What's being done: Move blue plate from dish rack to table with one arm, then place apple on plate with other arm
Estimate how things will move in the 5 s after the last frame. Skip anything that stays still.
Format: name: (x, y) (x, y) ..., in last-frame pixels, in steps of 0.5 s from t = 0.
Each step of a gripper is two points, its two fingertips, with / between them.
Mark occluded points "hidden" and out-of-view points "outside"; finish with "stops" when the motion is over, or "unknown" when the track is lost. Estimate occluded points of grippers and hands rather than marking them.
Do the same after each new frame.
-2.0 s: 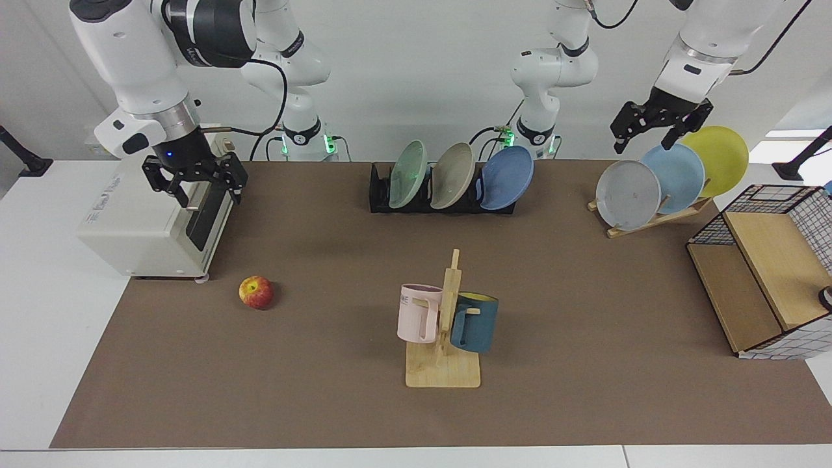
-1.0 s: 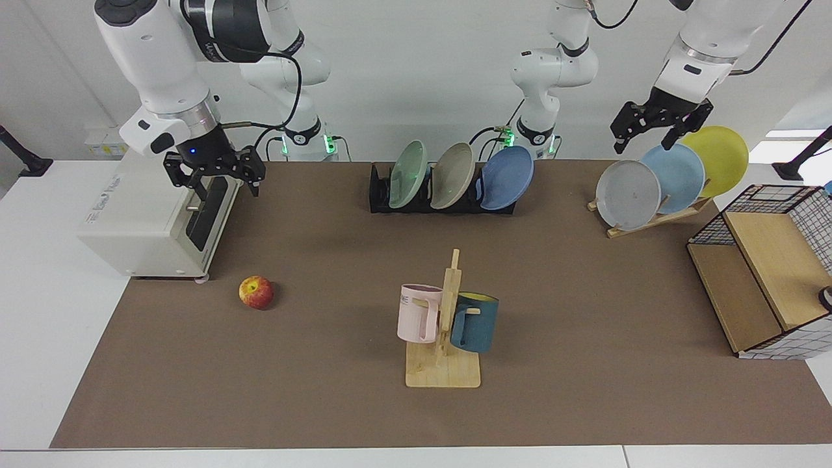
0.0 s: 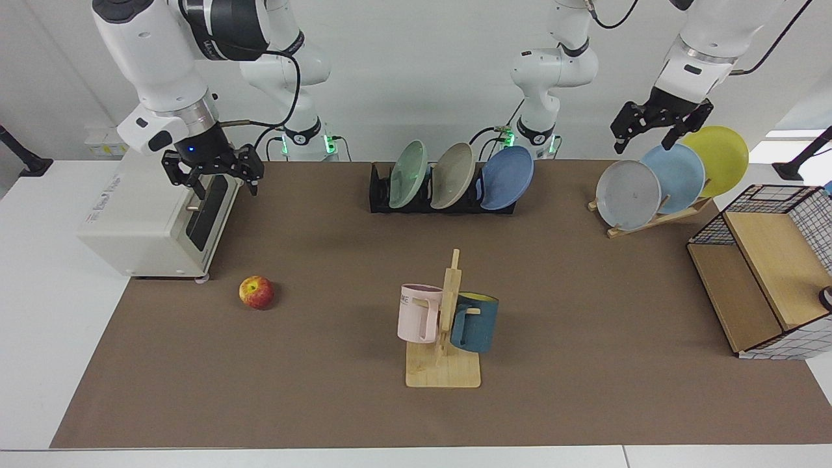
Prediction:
robot's left gripper: (619, 152)/(664, 148) (619, 152)/(664, 148) (619, 152)/(664, 148) (619, 152)/(664, 148) (619, 152)/(664, 148) (604, 145)/(648, 142) (540, 148)/(578, 150) (523, 171)/(556, 171) (518, 167)/(539, 168) (521, 159)/(528, 159) (529, 150)/(532, 150)
robot's right gripper: (206, 197)/(254, 194) (205, 205)/(253, 201) (214, 237)/(260, 233) (216, 266)/(261, 263) (221, 288)/(263, 286) (229, 300)/(269, 298) (236, 300)/(273, 298) (238, 299)/(275, 298) stops

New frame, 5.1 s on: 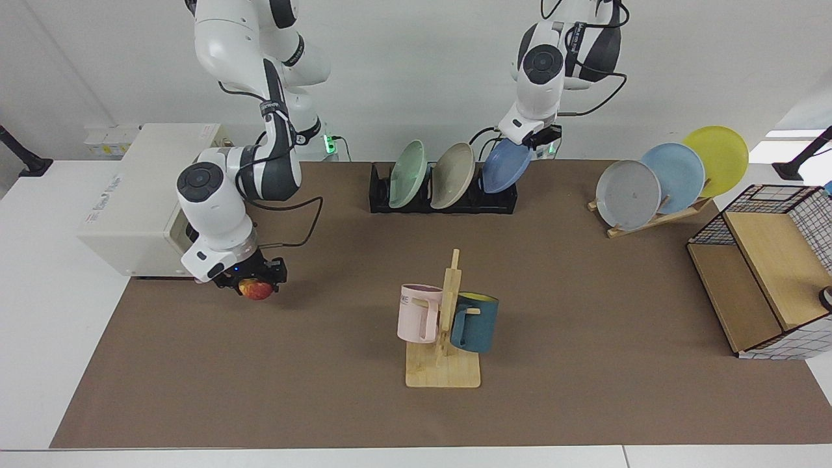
red-yellow apple: (256, 285) (246, 263) (239, 243) (239, 243) (239, 243) (244, 243) (253, 243) (277, 241) (320, 235) (365, 234) (408, 234)
blue plate: (507, 164) (524, 161) (537, 202) (525, 232) (471, 255) (437, 249) stops
robot's left gripper: (530, 148)/(533, 148) (547, 140)/(551, 140) (561, 182)/(565, 181) (548, 211)/(550, 211) (495, 238)/(497, 238) (461, 234)/(464, 234) (452, 230)/(459, 231) (483, 230)/(497, 231) (525, 199)/(554, 199) (549, 183)/(590, 182) (567, 185)/(608, 183)
robot's right gripper: (244, 293)/(276, 290) (233, 271)/(268, 268) (228, 251)/(263, 249) (227, 251)/(262, 249) (227, 251)/(263, 249) (231, 251)/(266, 248) (240, 251)/(275, 248) (264, 248)/(298, 246) (307, 241)/(340, 242) (351, 241)/(382, 244) (398, 236)/(427, 241)

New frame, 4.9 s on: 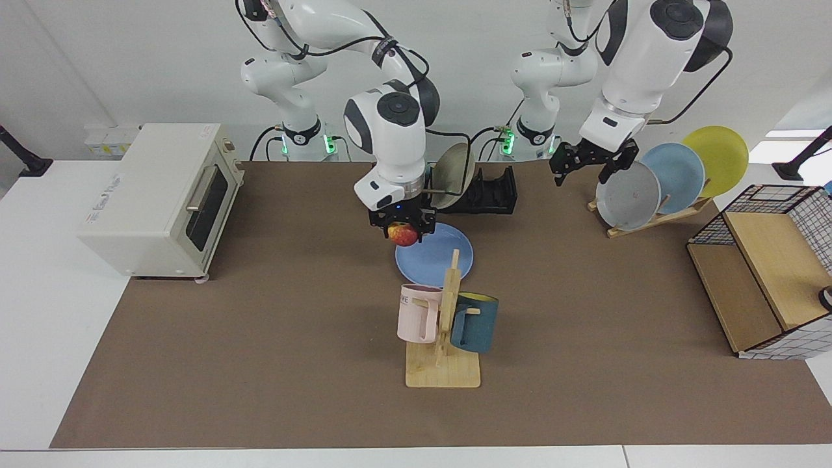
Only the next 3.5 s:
red-yellow apple: (403, 233) (428, 240) (431, 247) stops
robot's left gripper: (560, 184)/(601, 182) (583, 182)/(625, 181) (582, 179)/(624, 179) (591, 163)/(635, 164) (595, 161)/(641, 164) (606, 165)/(653, 168) (612, 161)/(658, 162) (617, 159)/(664, 159)
robot's right gripper: (391, 237)/(421, 241) (416, 246)/(443, 251) (419, 250)/(445, 257) (417, 245)/(449, 254) (406, 241)/(441, 249) (334, 249)/(374, 250) (265, 249)/(309, 245) (228, 219)/(274, 214)

